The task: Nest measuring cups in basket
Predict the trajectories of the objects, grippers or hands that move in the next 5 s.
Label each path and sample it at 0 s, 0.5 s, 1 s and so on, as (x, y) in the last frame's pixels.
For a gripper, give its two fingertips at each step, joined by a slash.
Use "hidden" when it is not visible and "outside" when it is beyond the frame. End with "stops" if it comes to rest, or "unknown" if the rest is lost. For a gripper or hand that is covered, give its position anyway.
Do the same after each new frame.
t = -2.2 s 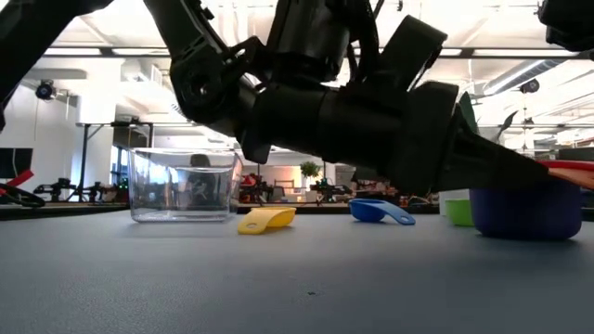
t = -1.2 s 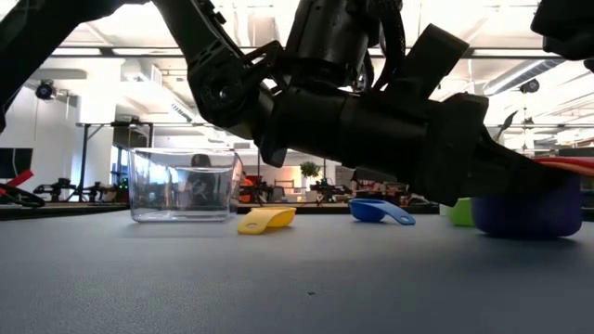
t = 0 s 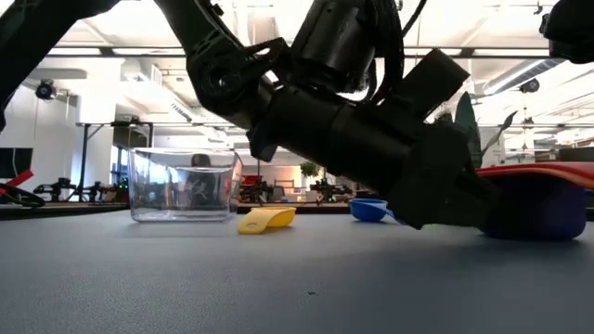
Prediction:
robot's left gripper: (533, 224)/(533, 224) (529, 198)/(529, 198) (536, 187)/(536, 187) (549, 166)/(549, 166) (532, 154)/(532, 154) outside outside (164, 52)/(164, 52) outside outside outside/(5, 173)
robot's right gripper: outside outside outside outside outside (527, 29)/(527, 29) (408, 29)/(408, 29) (383, 22)/(383, 22) (386, 31)/(386, 31) (391, 38)/(391, 38) (391, 39)/(391, 39)

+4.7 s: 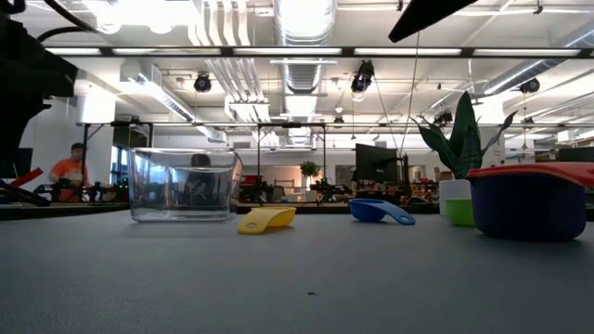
teal measuring cup: hidden hidden hidden hidden hidden hidden (160, 48) (282, 29) (393, 33) (441, 82) (484, 112)
robot's left gripper: outside outside/(1, 180) outside outside outside outside (158, 49)/(159, 48) (317, 0)/(317, 0) (433, 9)/(433, 9) (478, 52)/(478, 52) (515, 99)/(515, 99)
robot's right gripper: (391, 38)/(391, 38) (391, 39)/(391, 39) (392, 40)/(392, 40) (392, 40)/(392, 40) (392, 40)/(392, 40) (411, 41)/(411, 41) (455, 8)/(455, 8) outside outside outside outside

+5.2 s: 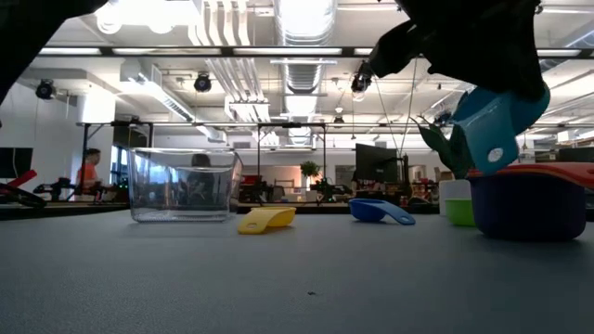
teal measuring cup: (499, 119) (507, 122) (515, 126) (517, 140) (517, 161) (516, 182) stops
robot's left gripper: (530, 92)/(530, 92) (532, 103)/(540, 102) (542, 99)/(551, 97) (537, 101)/(563, 94) (521, 62)/(563, 51) (389, 21)/(402, 27) (318, 42)/(318, 53) (294, 7)/(292, 6) outside outside outside
robot's right gripper: outside outside outside outside outside outside outside outside (434, 2)/(434, 2) (414, 20)/(414, 20) (434, 83)/(434, 83)

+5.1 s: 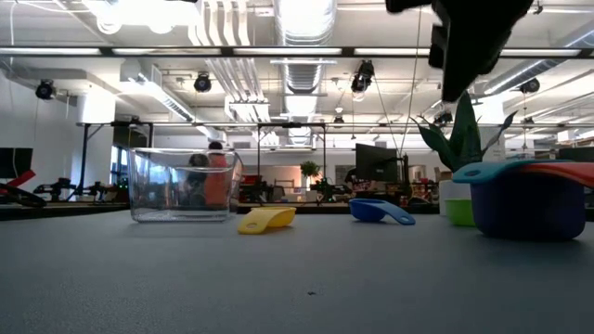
teal measuring cup: (516, 182) (516, 182) (516, 182) (519, 182) (520, 182) (524, 181) (528, 181) stops
robot's right gripper: (443, 101)/(443, 101) (426, 167)/(426, 167) (434, 177)/(434, 177) (453, 171)/(453, 171) (426, 161)/(426, 161) (470, 176)/(470, 176) (484, 167)/(484, 167) (555, 171)/(555, 171) (483, 101)/(483, 101) (379, 74)/(379, 74) (356, 104)/(356, 104)

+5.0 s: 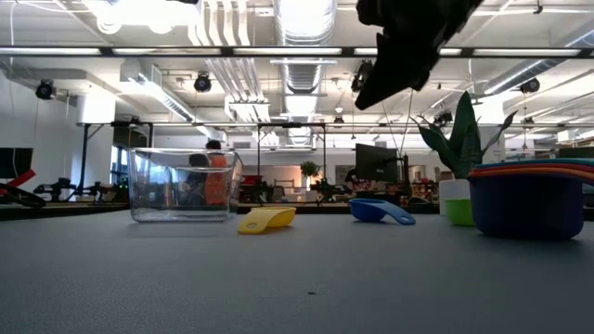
green measuring cup: (470, 212) (470, 212) (470, 212) (470, 212) (470, 212) (470, 212) (470, 212) (472, 212) (469, 184) (460, 137) (484, 119)
robot's right gripper: (356, 104)/(356, 104) (378, 100)/(378, 100) (454, 138)/(454, 138) (482, 147)/(480, 148) (483, 150)/(474, 150) (495, 182)/(478, 178) (498, 200)/(478, 193) (501, 219)/(490, 215) (489, 201)/(489, 201) (449, 135)/(449, 135) (430, 77)/(430, 77)

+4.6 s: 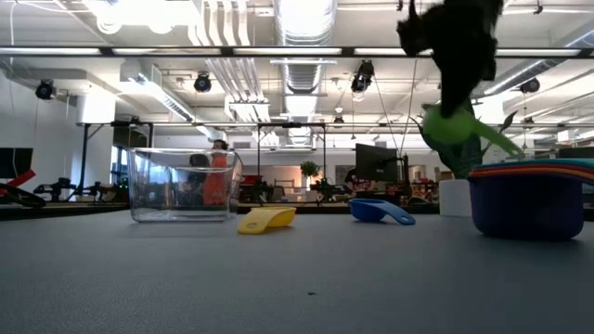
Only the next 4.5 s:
green measuring cup: (459, 127) (491, 117) (523, 107) (528, 110) (519, 117) (520, 122) (526, 155) (529, 175) stops
robot's right gripper: (441, 117)/(441, 117) (433, 66)/(433, 66) (501, 91)/(502, 91) (484, 118)/(485, 118) (486, 121)/(486, 121) (488, 122)/(489, 122) (496, 136)/(501, 136) (483, 108)/(502, 112) (558, 120)/(558, 120) outside

